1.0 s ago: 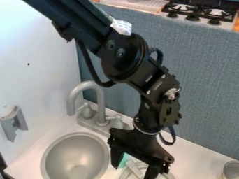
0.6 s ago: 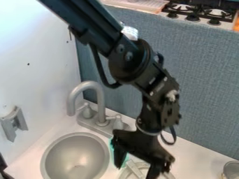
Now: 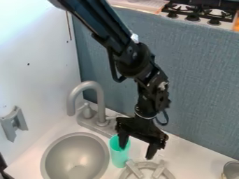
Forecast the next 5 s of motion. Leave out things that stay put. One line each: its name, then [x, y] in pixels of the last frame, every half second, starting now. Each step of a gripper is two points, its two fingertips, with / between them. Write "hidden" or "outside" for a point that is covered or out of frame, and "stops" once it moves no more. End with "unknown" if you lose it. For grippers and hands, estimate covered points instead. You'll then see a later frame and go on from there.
teal plastic cup: [120, 151] [120, 151] [120, 151] [119, 153] [119, 154] [122, 158] [142, 168] [150, 171] [152, 173] [150, 176] [149, 176]
black robot gripper: [122, 148]/[148, 159] [119, 144]/[143, 155] [121, 147]/[144, 158] [121, 151]/[138, 160] [122, 156]/[133, 162] [127, 161]/[132, 166] [146, 174]/[152, 178] [155, 177]/[160, 178] [157, 178]/[162, 178] [151, 178]/[165, 178] [139, 168]/[164, 178]

